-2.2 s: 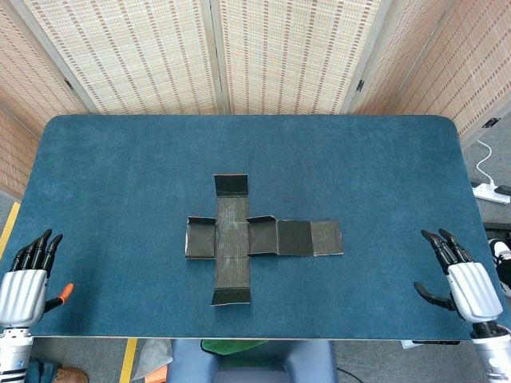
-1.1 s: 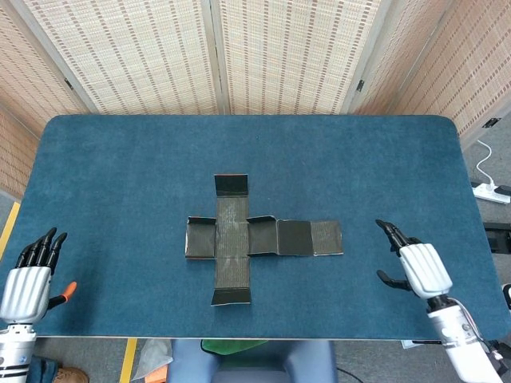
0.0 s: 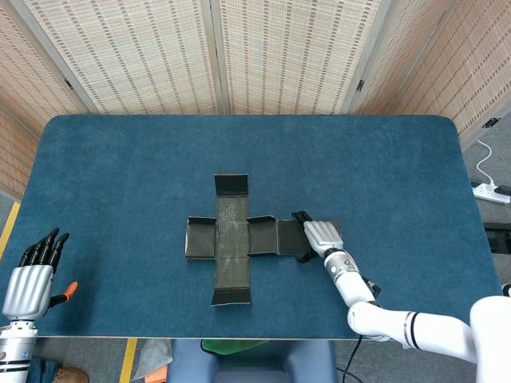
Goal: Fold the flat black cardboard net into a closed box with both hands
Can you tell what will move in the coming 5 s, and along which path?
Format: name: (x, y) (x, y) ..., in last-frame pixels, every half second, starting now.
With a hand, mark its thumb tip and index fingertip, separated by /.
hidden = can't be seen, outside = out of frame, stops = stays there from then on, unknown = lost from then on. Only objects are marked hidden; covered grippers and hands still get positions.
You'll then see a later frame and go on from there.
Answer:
black cardboard box: (251, 238) (251, 238) (251, 238) (248, 241) (244, 240) (236, 239) (236, 239) (236, 240) (233, 240) (230, 240) (226, 238)
left hand: (76, 282)/(68, 234) (76, 283)/(68, 234) (75, 283)/(67, 234) (87, 270)/(83, 223) (119, 242)/(123, 203) (147, 235)/(151, 192) (165, 238)/(169, 195) (183, 250)/(190, 199) (195, 259)/(206, 209) (205, 268)/(218, 221) (210, 273)/(214, 230)
right hand: (297, 259)/(292, 214) (289, 257)/(285, 214) (286, 257)/(281, 216) (283, 258)/(275, 218) (276, 257)/(264, 214) (269, 255)/(252, 211) (268, 254)/(250, 211) (264, 251)/(245, 213) (251, 249)/(232, 218) (240, 248)/(220, 221) (234, 246)/(213, 223)

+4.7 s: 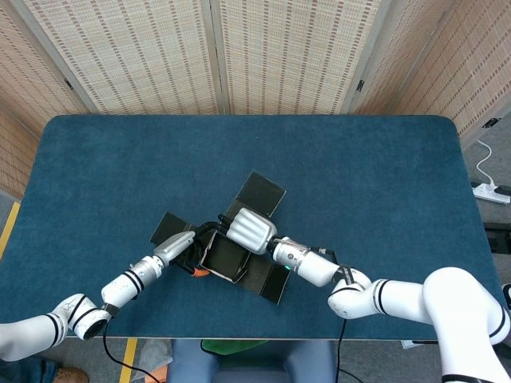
black cardboard box: (228, 239) (225, 238) (221, 233) (211, 224) (195, 203) (193, 198) (197, 205) (194, 209) (197, 211) (203, 221) (208, 228)
left hand: (208, 272)/(220, 225) (211, 274)/(210, 233) (206, 270)/(204, 231) (196, 261)/(191, 225) (184, 242)/(174, 213) (184, 239)/(173, 210) (188, 250)/(178, 216) (192, 258)/(183, 217) (195, 262)/(187, 221) (197, 270)/(192, 230) (199, 273)/(199, 233)
right hand: (237, 247)/(219, 220) (232, 245)/(208, 224) (239, 242)/(212, 217) (270, 235)/(241, 198) (300, 231)/(292, 179) (276, 230)/(272, 170) (247, 223)/(230, 164) (232, 226)/(212, 175) (226, 240)/(196, 204) (220, 251)/(193, 230) (222, 261)/(198, 244)

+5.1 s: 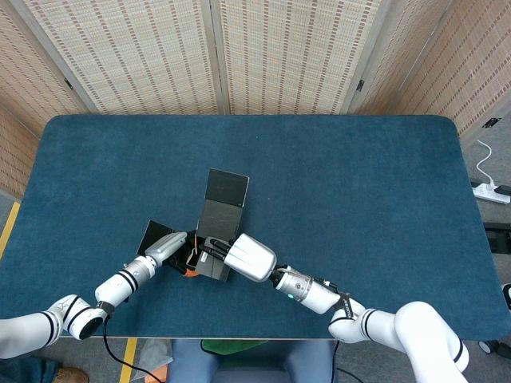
black cardboard box: (208, 229) (212, 226) (212, 226) (215, 226) (218, 225) (219, 226) (221, 227) (219, 226) (224, 224) stops
left hand: (199, 274)/(200, 233) (203, 271)/(204, 231) (204, 272)/(204, 230) (204, 274)/(206, 231) (207, 272)/(208, 230) (208, 273)/(209, 231) (211, 274)/(212, 231) (209, 273)/(210, 231) (205, 269)/(212, 228) (196, 265)/(200, 217) (188, 264)/(189, 211)
right hand: (223, 263)/(200, 247) (225, 264)/(206, 247) (228, 266)/(213, 250) (230, 267)/(216, 253) (232, 270)/(218, 257) (233, 271)/(222, 259) (234, 271)/(224, 261) (234, 270)/(224, 259) (245, 266)/(230, 250) (267, 268)/(245, 230) (279, 280)/(277, 227)

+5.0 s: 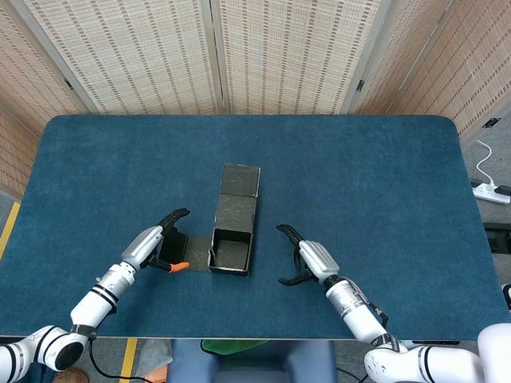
black cardboard box: (224, 227) (224, 227) (224, 226) (221, 219) (223, 200) (228, 185) (240, 198) (239, 207) (233, 213) (227, 217) (226, 220)
left hand: (188, 264)/(189, 211) (187, 263)/(186, 211) (184, 263)/(183, 209) (180, 260)/(179, 210) (178, 261)/(179, 225) (192, 289)/(195, 270) (187, 252)/(186, 225) (191, 244)/(197, 223) (198, 246)/(210, 228) (203, 254)/(218, 235) (207, 259)/(222, 242)
right hand: (279, 280)/(277, 227) (251, 276)/(258, 227) (238, 274)/(253, 227) (235, 267)/(250, 222) (232, 247)/(251, 210) (234, 233)/(258, 199) (248, 248)/(269, 211) (245, 260)/(264, 222) (240, 270)/(256, 228) (236, 274)/(249, 229) (236, 275)/(248, 231)

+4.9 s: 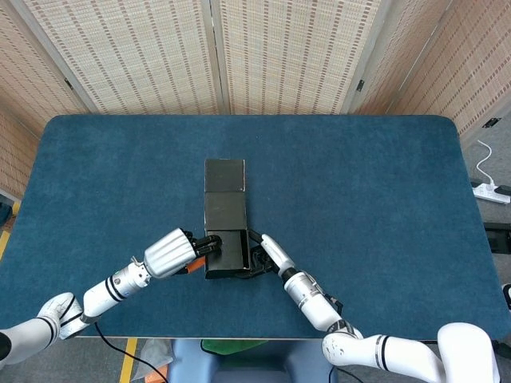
left hand: (207, 259)/(221, 242) (208, 262)/(223, 244) (209, 265)/(224, 249) (210, 267)/(222, 254) (208, 264)/(221, 248) (200, 257)/(214, 234) (189, 253)/(202, 219) (183, 257)/(192, 214) (188, 262)/(194, 216) (204, 263)/(208, 219) (208, 269)/(207, 224)
right hand: (236, 275)/(248, 231) (237, 275)/(248, 231) (238, 276)/(248, 232) (237, 278)/(249, 234) (235, 276)/(246, 232) (233, 268)/(245, 227) (232, 270)/(244, 224) (238, 275)/(247, 224) (255, 266)/(262, 211) (272, 248)/(281, 192) (275, 248)/(283, 195)

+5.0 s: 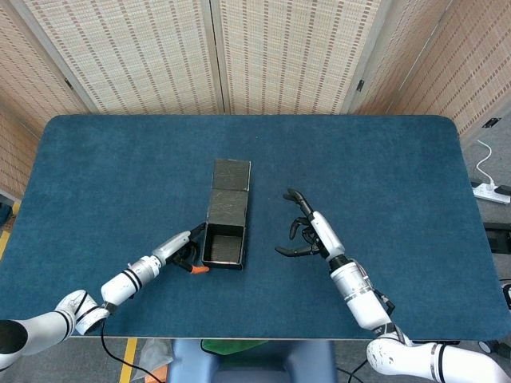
black cardboard box: (227, 214) (230, 214) (230, 211) (226, 223) (222, 247) (220, 249) (219, 247) (219, 242) (220, 237) (226, 242) (227, 242)
left hand: (208, 269)/(207, 224) (214, 264)/(210, 224) (213, 266)/(208, 223) (211, 266)/(208, 222) (207, 264)/(207, 221) (201, 264)/(205, 218) (193, 262)/(198, 215) (183, 259)/(189, 210) (176, 257)/(182, 207) (157, 243)/(162, 195) (109, 244)/(104, 197)
right hand: (275, 248)/(283, 195) (282, 246)/(290, 198) (263, 231)/(268, 188) (237, 221)/(241, 183) (214, 235)/(216, 190) (218, 258)/(211, 205) (225, 262)/(209, 218) (226, 259)/(211, 230) (227, 255)/(213, 235) (244, 255)/(224, 223) (343, 231)/(331, 196)

